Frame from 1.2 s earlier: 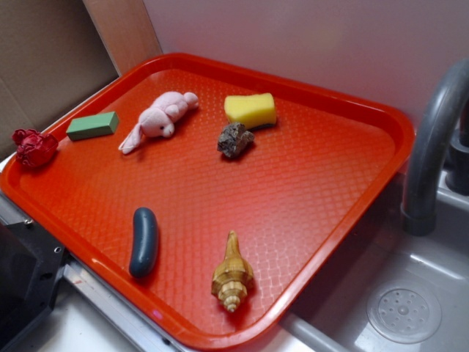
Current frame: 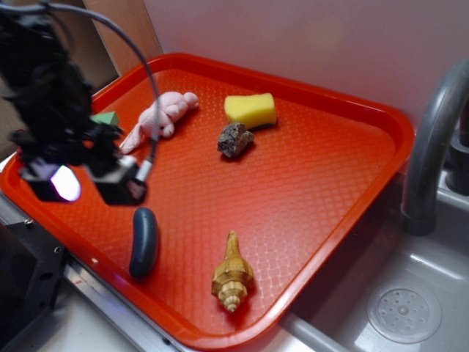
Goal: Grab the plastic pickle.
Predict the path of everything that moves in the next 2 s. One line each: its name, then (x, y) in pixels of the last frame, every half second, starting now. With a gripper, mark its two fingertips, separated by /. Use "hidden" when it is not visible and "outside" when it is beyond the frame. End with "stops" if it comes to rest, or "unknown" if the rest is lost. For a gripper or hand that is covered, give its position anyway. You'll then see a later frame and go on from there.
dark green plastic pickle: (144, 243) (139, 230) (111, 169) (84, 107) (67, 70)
robot's right gripper: (81, 192)/(135, 194) (146, 244)/(196, 245) (156, 249)/(191, 255) (116, 166)/(140, 171) (72, 13)/(92, 13)

